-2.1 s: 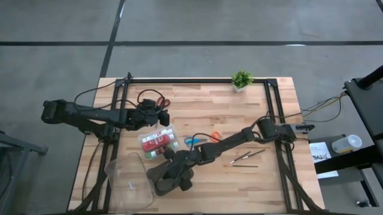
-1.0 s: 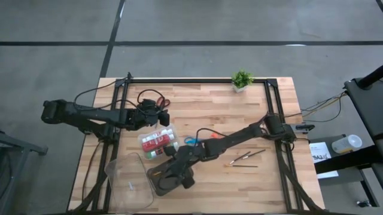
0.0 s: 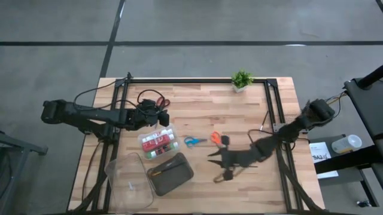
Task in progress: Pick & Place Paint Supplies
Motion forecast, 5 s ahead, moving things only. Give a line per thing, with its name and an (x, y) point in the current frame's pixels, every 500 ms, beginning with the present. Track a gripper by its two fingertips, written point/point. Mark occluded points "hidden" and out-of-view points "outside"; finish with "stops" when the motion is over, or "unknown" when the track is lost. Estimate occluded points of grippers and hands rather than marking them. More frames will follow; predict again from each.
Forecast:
yellow-tipped paintbrush: (241, 166) (241, 166) (241, 166) (241, 166) (241, 167) (241, 168) (240, 168) (236, 162) (217, 160) (193, 169) (176, 175)
black paintbrush with silver ferrule: hidden (240, 158) (240, 158) (240, 157) (238, 153) (238, 143) (238, 135) (239, 131) stops
robot's right gripper: (208, 160)/(208, 156) (234, 163)/(235, 160) (240, 168)/(241, 165) (239, 168)/(240, 165) (240, 166)/(240, 166) (240, 167)/(240, 167) (239, 167)/(239, 167) (234, 163)/(234, 163) (219, 160)/(219, 159) (194, 168)/(194, 168) (176, 174)/(176, 173)

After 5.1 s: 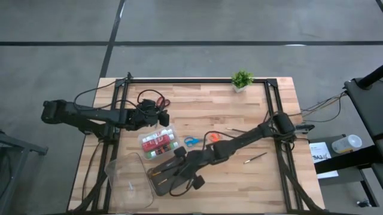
robot's right gripper: (175, 174)/(175, 174) (173, 178)/(173, 178) (174, 177)/(173, 177) (174, 177)/(173, 175) (174, 177)/(173, 175) (188, 162)/(186, 159) (221, 139)/(220, 136) (239, 129)/(239, 127) (239, 128)/(240, 126) (239, 131)/(240, 129) (239, 131)/(240, 129)

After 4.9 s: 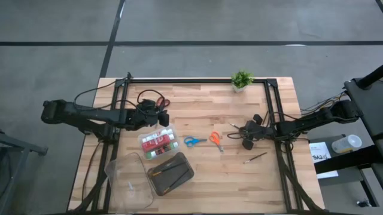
robot's right gripper: (239, 131)/(240, 129) (236, 132)/(237, 130) (238, 130)/(238, 128) (240, 124)/(241, 122) (243, 122)/(244, 120) (240, 123)/(241, 122) (237, 127)/(239, 125) stops

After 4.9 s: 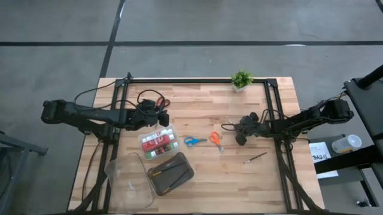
black paintbrush with silver ferrule: (238, 128) (237, 128) (237, 128) (237, 127) (236, 126) (232, 127) (222, 131) (208, 142) (190, 160) (174, 174) (175, 176)
robot's right gripper: (236, 127)/(237, 127) (236, 127)/(237, 127) (236, 127)/(236, 126) (236, 126)/(236, 126) (235, 125)/(236, 124) (229, 127)/(229, 127) (225, 131)/(225, 130) (208, 140)/(208, 140) (186, 166)/(186, 166) (173, 174)/(173, 173) (173, 176)/(173, 176)

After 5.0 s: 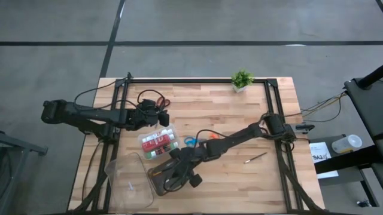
robot's right gripper: (173, 176)/(173, 176) (175, 177)/(174, 176) (176, 178)/(176, 177) (177, 179)/(176, 177) (176, 179)/(174, 176) (181, 167)/(180, 164) (212, 156)/(212, 153) (237, 159)/(236, 156) (244, 158)/(244, 155) (250, 162)/(249, 159) (250, 161)/(250, 159)

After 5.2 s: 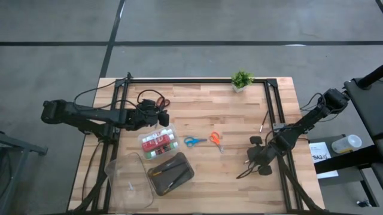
thin black paintbrush: (255, 158) (254, 158) (254, 158) (250, 159) (239, 156) (222, 155) (199, 161) (181, 169) (177, 174) stops
robot's right gripper: (250, 161)/(249, 158) (249, 159)/(249, 159) (249, 159)/(249, 159) (246, 161)/(245, 161) (238, 162)/(238, 161) (219, 155)/(219, 155) (195, 161)/(195, 160) (176, 170)/(176, 169) (173, 177)/(173, 177) stops

